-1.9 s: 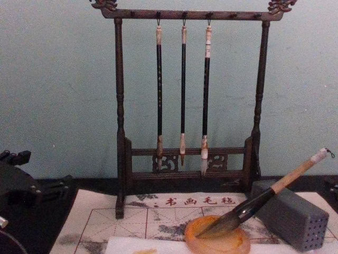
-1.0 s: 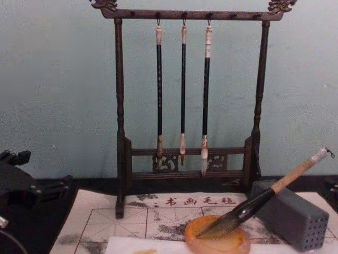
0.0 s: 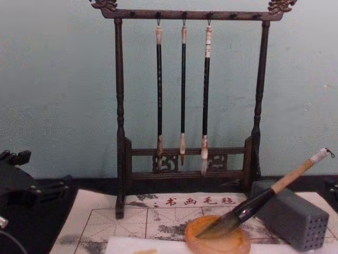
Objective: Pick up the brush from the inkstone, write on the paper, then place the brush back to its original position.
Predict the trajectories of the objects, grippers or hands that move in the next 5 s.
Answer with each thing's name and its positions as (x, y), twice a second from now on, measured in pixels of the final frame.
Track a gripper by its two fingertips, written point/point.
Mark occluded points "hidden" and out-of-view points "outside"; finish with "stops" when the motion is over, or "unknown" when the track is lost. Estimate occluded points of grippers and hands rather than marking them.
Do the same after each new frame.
right gripper: (333, 190)/(337, 183) (333, 190)/(337, 183) (333, 190)/(337, 183) (333, 189)/(337, 182) (326, 178)/(337, 179) (309, 161)/(336, 178) (295, 153)/(324, 179) (282, 151)/(310, 181) (277, 150)/(303, 182) (272, 150)/(298, 183) (270, 152)/(295, 184)

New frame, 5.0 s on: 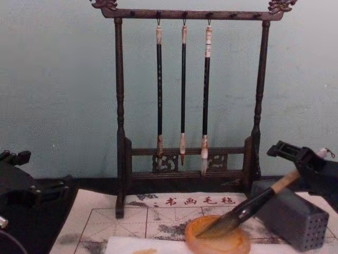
large calligraphy brush with wooden handle: (261, 198) (261, 198) (261, 198) (260, 195) (260, 195) (259, 192) (259, 177) (264, 161) (271, 154) (277, 154) (282, 161)
right gripper: (270, 152)/(295, 184) (270, 152)/(294, 185) (273, 156)/(292, 180) (279, 163)/(287, 168) (279, 163)/(287, 168) (278, 157)/(285, 162) (274, 140)/(282, 144) (274, 123)/(282, 126) (276, 116)/(285, 116) (280, 116)/(290, 113) (283, 123)/(294, 119)

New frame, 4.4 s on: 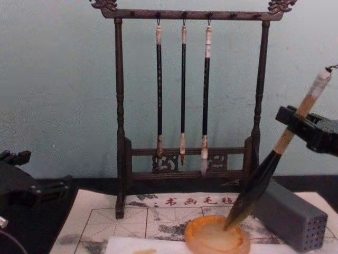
large calligraphy brush with wooden handle: (276, 153) (281, 159) (285, 166) (292, 167) (306, 155) (312, 167) (314, 188) (316, 209) (313, 227) (310, 236) (312, 240)
right gripper: (279, 115)/(289, 112) (283, 121)/(293, 118) (286, 128)/(297, 123) (293, 129)/(303, 124) (308, 114)/(319, 109) (312, 121)/(322, 115) (311, 141)/(319, 131) (310, 161)/(316, 148) (306, 178)/(311, 163) (303, 187)/(307, 171) (305, 193)/(309, 176)

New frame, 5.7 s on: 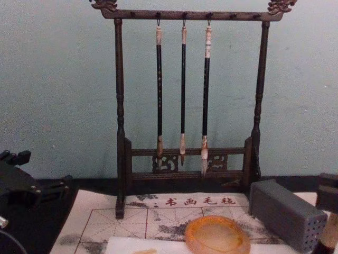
large calligraphy brush with wooden handle: (325, 245) (336, 241) (337, 211) (334, 156) (314, 126) (292, 136) (274, 157) (271, 167) (269, 177) (267, 187) (265, 192)
right gripper: (319, 199)/(322, 182) (333, 195)/(335, 178) (337, 167)/(337, 155) (333, 110)/(337, 105) (317, 83)/(326, 83) (300, 99)/(309, 102) (286, 124)/(294, 129) (286, 135)/(294, 140) (286, 146)/(294, 152) (286, 157)/(294, 163) (284, 161)/(292, 167)

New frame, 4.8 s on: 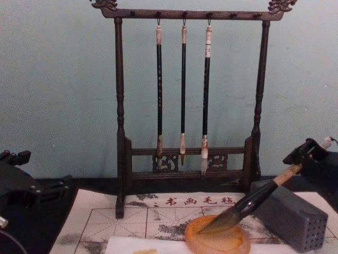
large calligraphy brush with wooden handle: (266, 190) (265, 193) (265, 196) stops
right gripper: (285, 160)/(293, 166) (284, 162)/(292, 169) (281, 159)/(294, 175) (277, 154)/(297, 181) (275, 150)/(299, 185) (279, 154)/(305, 186) (288, 162)/(318, 187) (295, 175)/(329, 189) (296, 206)/(329, 194) (295, 219)/(328, 196) (291, 220)/(327, 196)

